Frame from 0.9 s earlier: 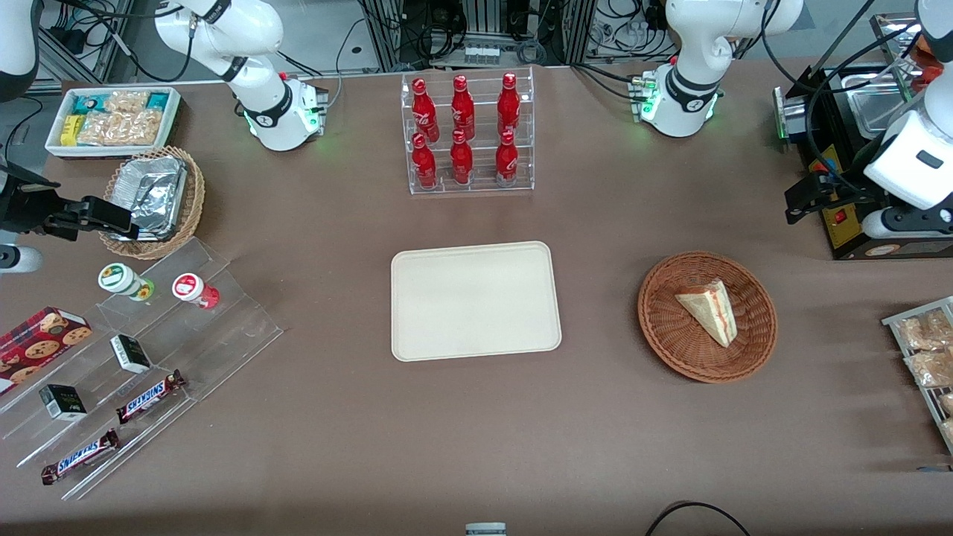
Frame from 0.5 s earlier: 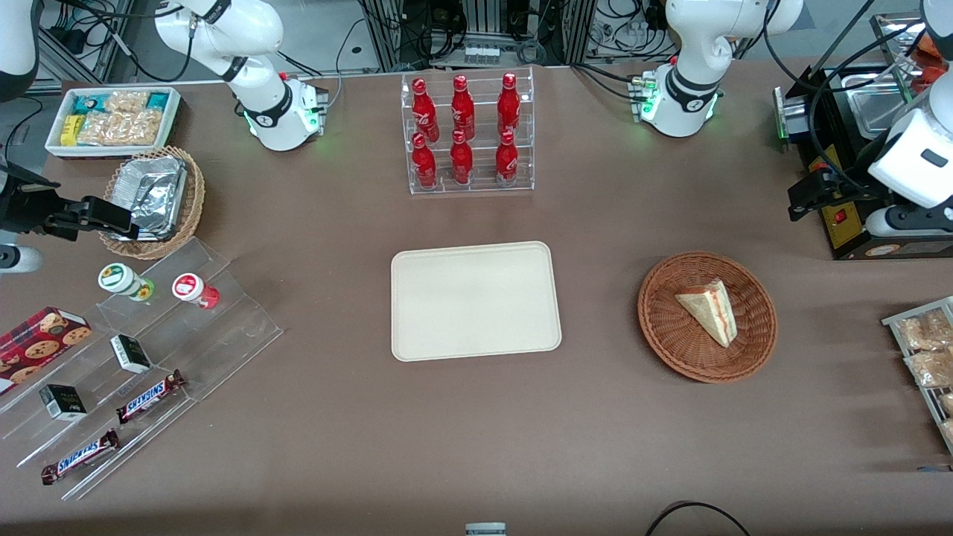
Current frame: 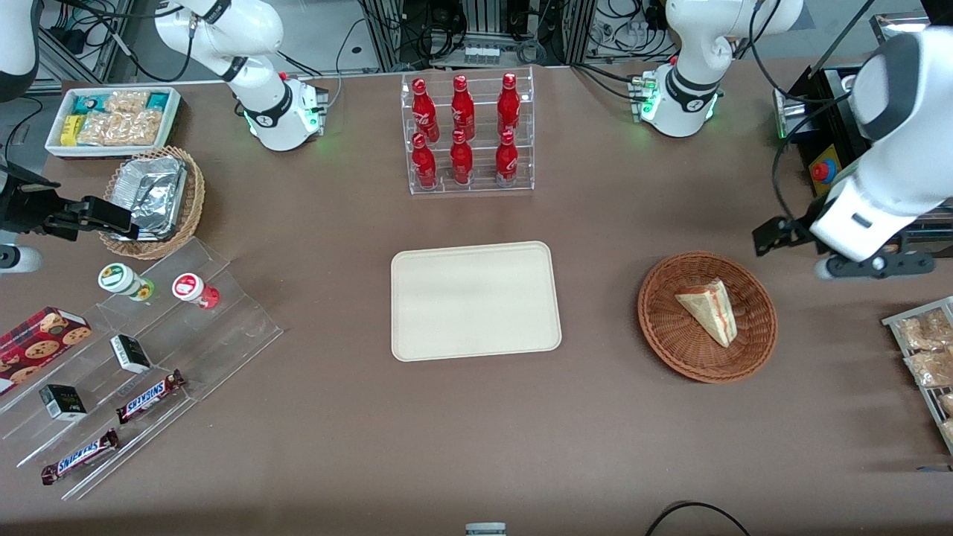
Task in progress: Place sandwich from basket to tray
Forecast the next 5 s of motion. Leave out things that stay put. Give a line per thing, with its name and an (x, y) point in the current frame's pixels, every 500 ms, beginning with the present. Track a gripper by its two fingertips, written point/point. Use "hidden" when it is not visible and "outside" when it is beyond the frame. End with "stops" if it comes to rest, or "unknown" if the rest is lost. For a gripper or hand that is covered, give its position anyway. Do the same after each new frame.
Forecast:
triangular sandwich: (710, 310) (710, 310) (710, 310) (710, 310) (710, 310) (710, 310) (715, 314) (680, 308) (620, 297) (568, 299) (516, 302)
gripper: (761, 251)/(816, 247) (733, 287)/(776, 272) (716, 300)/(753, 281) (704, 311)/(737, 291) (697, 309)/(730, 289) (693, 308)/(724, 290) (703, 306)/(715, 299) (709, 292)/(718, 288) (595, 274)/(604, 272) (517, 275)/(524, 275) (488, 283)/(495, 283)

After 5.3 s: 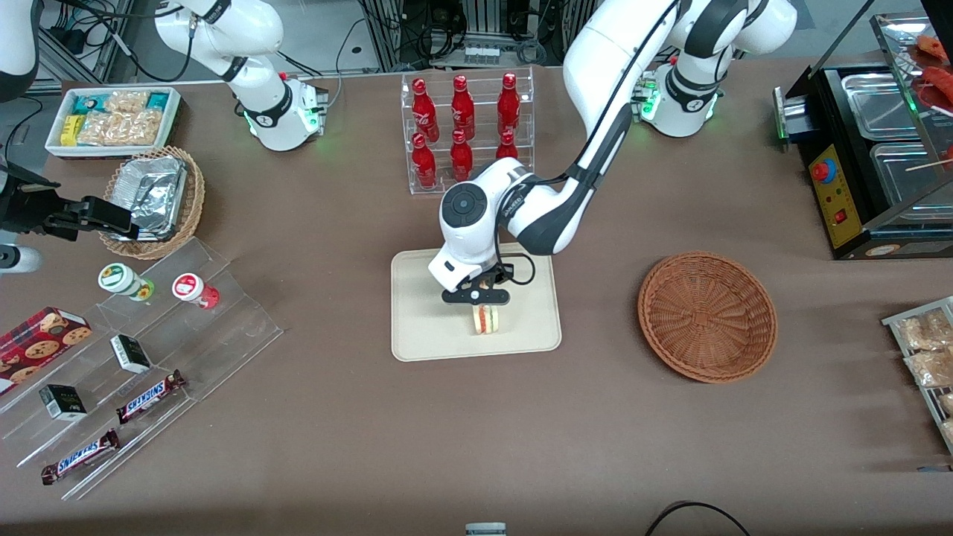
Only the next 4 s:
gripper: (482, 286)/(489, 286) (475, 280)/(481, 280) (464, 276)/(488, 276) (469, 287)/(513, 281) (563, 260)/(615, 247) (712, 205)/(770, 199) (772, 184)/(832, 182) (791, 201)/(851, 201) (790, 217)/(851, 217)

